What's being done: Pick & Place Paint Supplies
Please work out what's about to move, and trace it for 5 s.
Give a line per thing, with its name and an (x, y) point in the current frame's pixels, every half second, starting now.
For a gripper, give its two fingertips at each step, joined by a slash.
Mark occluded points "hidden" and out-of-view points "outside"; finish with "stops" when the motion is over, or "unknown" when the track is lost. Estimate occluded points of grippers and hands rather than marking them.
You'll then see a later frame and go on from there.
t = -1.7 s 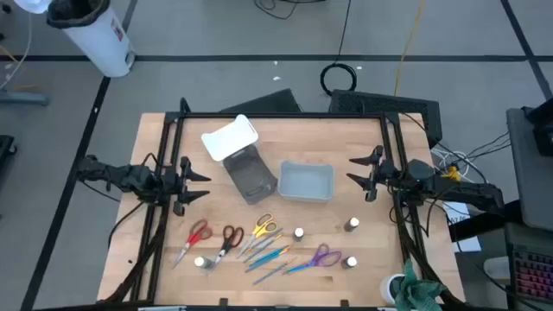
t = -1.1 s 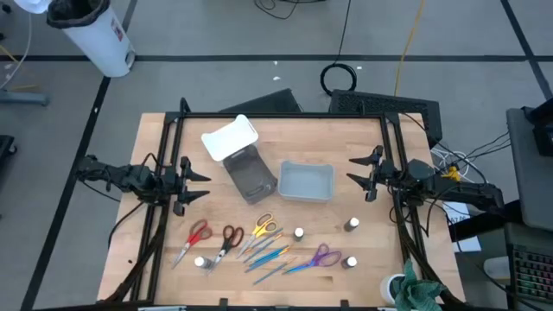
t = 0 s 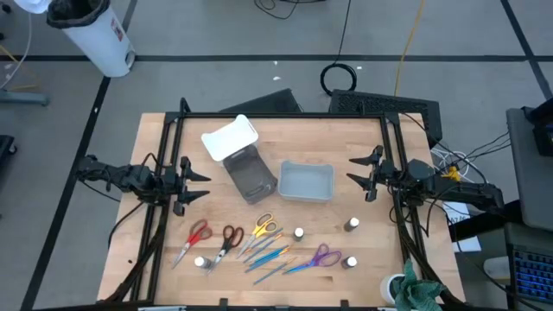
robot's right gripper: (343, 177)/(345, 165) (343, 177)/(345, 165) (343, 177)/(345, 165) (343, 177)/(345, 165) (344, 176)/(346, 164) (359, 167)/(356, 156) (350, 172)/(349, 162) (347, 175)/(347, 164) (350, 190)/(346, 178) (345, 212)/(345, 211) (345, 220)/(343, 212)

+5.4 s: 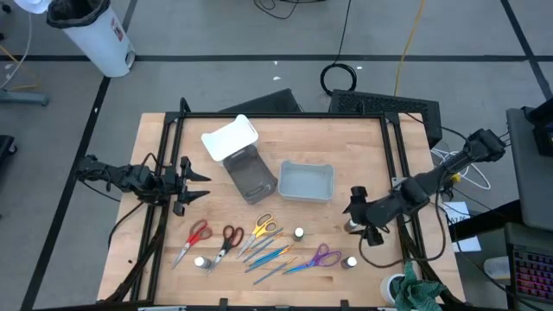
brown paint bottle with white cap: (351, 225) (351, 225) (351, 225) (347, 233) (344, 241) (336, 218) (327, 188) (328, 170) (341, 173) (355, 176) (357, 178)
robot's right gripper: (349, 234)/(344, 214) (353, 230)/(350, 213) (353, 225)/(351, 217) (349, 221)/(348, 214) (347, 237)/(344, 231) (353, 257)/(347, 252) (324, 189)/(326, 181) (319, 199)/(319, 192) (344, 191)/(340, 183) (377, 178)/(373, 170) (377, 178)/(373, 170)

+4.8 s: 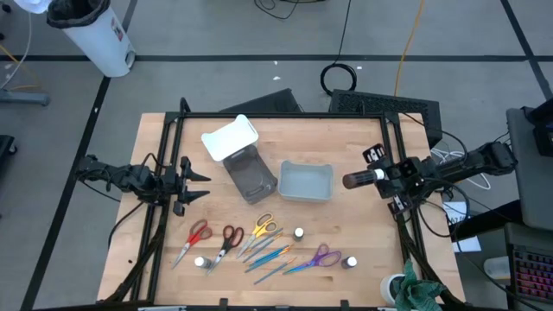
brown paint bottle with white cap: (363, 178) (348, 178) (332, 177) (316, 173) (326, 172) stops
robot's right gripper: (377, 178)/(373, 170) (376, 178)/(372, 170) (325, 179)/(324, 172) (318, 172)/(319, 166) (325, 173)/(326, 167) (323, 175)/(324, 169) (323, 177)/(325, 167) (329, 174)/(332, 163) (337, 201)/(335, 189) (342, 241)/(334, 228) (339, 253)/(330, 239)

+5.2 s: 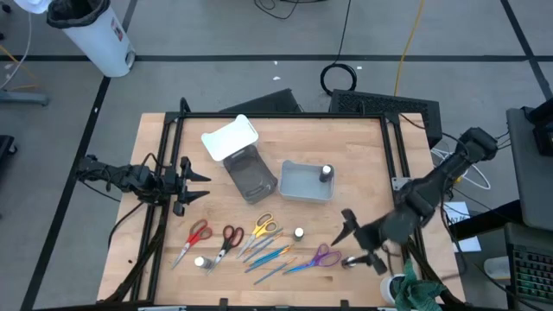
robot's right gripper: (342, 267)/(332, 248) (354, 272)/(345, 253) (358, 274)/(348, 258) (360, 267)/(350, 253) (357, 268)/(347, 255) (354, 267)/(344, 254) (354, 268)/(344, 254) (355, 269)/(346, 254) (357, 273)/(347, 259) stops

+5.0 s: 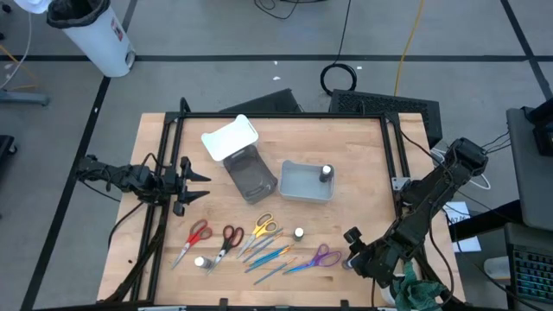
purple paint bottle with white cap: (349, 263) (350, 263) (350, 263) (363, 277) (376, 290) (387, 301) (387, 301) (386, 301) (384, 301) stops
robot's right gripper: (355, 270)/(348, 261) (355, 268)/(350, 261) (355, 268)/(350, 261) (362, 272)/(357, 265) (390, 295)/(382, 291) (396, 299)/(388, 297) stops

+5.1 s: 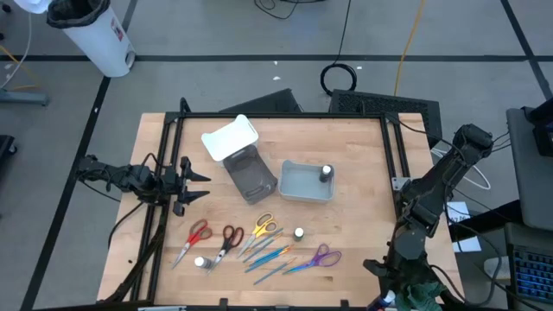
purple paint bottle with white cap: (381, 302) (380, 302) (379, 301) (372, 298) (353, 284) (328, 248) (318, 208) (326, 181) (329, 185) stops
robot's right gripper: (392, 300)/(386, 300) (392, 301)/(386, 300) (390, 300)/(384, 300) (387, 299)/(381, 299) (359, 284)/(353, 280) (331, 254)/(328, 247) (320, 198)/(318, 191) (328, 180)/(328, 174) (330, 185)/(329, 179) (331, 189)/(330, 183) (332, 191)/(331, 182)

